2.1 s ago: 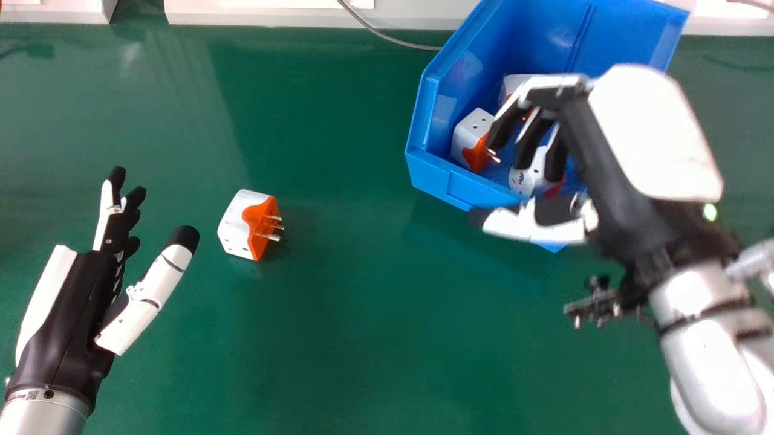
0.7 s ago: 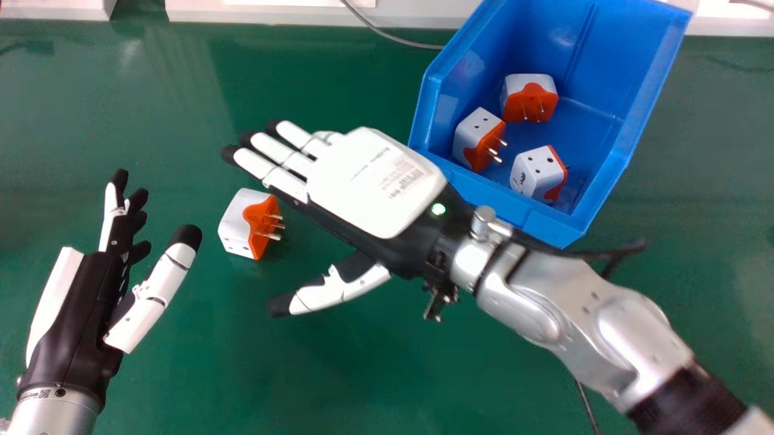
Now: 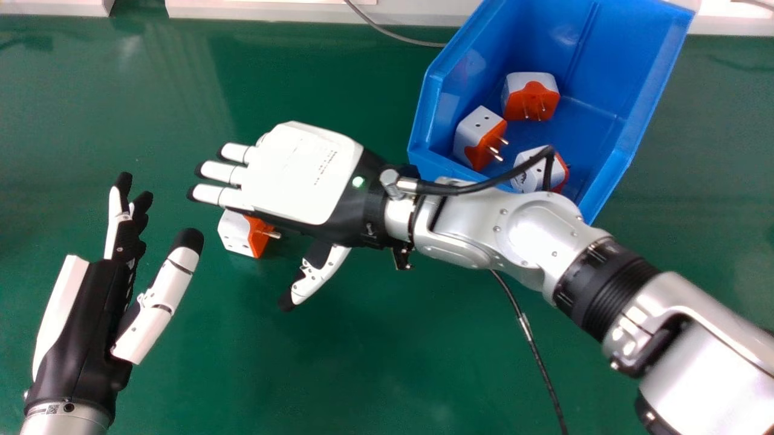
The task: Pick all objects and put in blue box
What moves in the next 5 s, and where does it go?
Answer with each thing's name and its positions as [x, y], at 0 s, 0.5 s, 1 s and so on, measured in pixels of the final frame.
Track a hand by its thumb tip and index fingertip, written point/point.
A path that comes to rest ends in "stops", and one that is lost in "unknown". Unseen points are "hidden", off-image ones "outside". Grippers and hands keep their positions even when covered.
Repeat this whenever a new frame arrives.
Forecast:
white and orange plug adapter: [249, 224] [249, 224] [249, 224] [249, 224] [249, 224] [269, 217] [294, 208] [310, 202] stops
left robot hand: [191, 236]/[125, 178] [203, 235]/[136, 176] [212, 241]/[145, 184] [228, 248]/[156, 188] [240, 248]/[167, 187] [243, 248]/[170, 186] [244, 249]/[170, 186] [244, 248]/[170, 186] [243, 244]/[167, 184] stops
right robot hand: [287, 302]/[193, 195] [285, 291]/[185, 212] [286, 275]/[184, 208] [306, 257]/[204, 212] [320, 244]/[230, 214] [323, 244]/[249, 217] [322, 246]/[266, 220] [322, 248]/[282, 223] [303, 249]/[271, 205] [277, 256]/[258, 180] [273, 258]/[261, 168]

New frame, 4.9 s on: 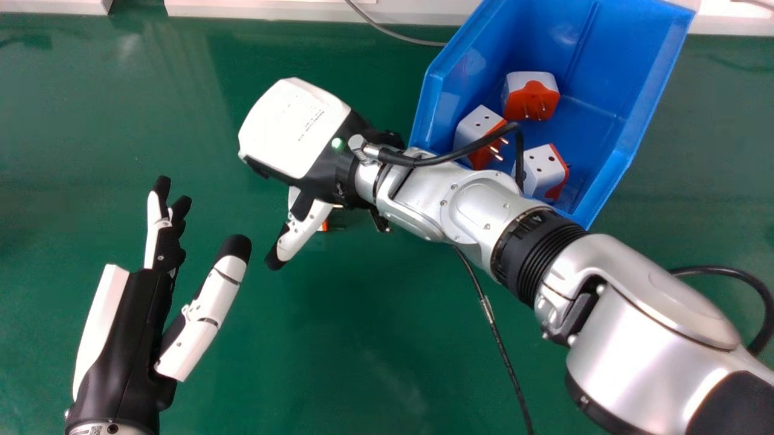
white and orange plug adapter: [311, 202] [311, 202] [312, 199] [312, 199] [322, 214] [340, 236] [334, 239] [342, 225] [405, 167] [500, 93] [527, 87]
left robot hand: [239, 242]/[163, 181] [242, 248]/[166, 187] [243, 253]/[167, 191] [249, 250]/[173, 185] [259, 251]/[180, 181] [257, 249]/[177, 180] [249, 246]/[169, 179] [224, 243]/[150, 184] [206, 239]/[137, 185] stops
right robot hand: [273, 261]/[262, 174] [273, 247]/[254, 146] [284, 251]/[273, 138] [301, 266]/[288, 155] [316, 274]/[300, 188] [339, 280]/[310, 220] [332, 280]/[302, 221] [337, 271]/[310, 199] [392, 217]/[377, 134] [479, 137]/[481, 59] [509, 123]/[511, 52]

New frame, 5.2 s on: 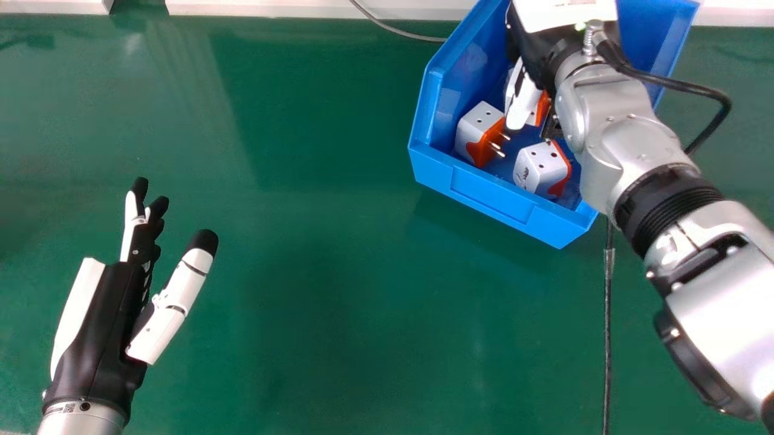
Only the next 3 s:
white and orange plug adapter: [528, 93] [524, 104] [516, 104] [509, 114] [502, 123] stops
left robot hand: [207, 237]/[141, 182] [211, 235]/[143, 180] [212, 230]/[144, 176] [207, 230]/[141, 178] [200, 240]/[136, 192] [183, 243]/[119, 193] [176, 248]/[110, 196]
right robot hand: [512, 127]/[513, 58] [507, 138]/[512, 68] [463, 109]/[504, 33] [448, 92]/[497, 10] [423, 194]/[482, 70] [453, 255]/[485, 136] [493, 271]/[477, 183]

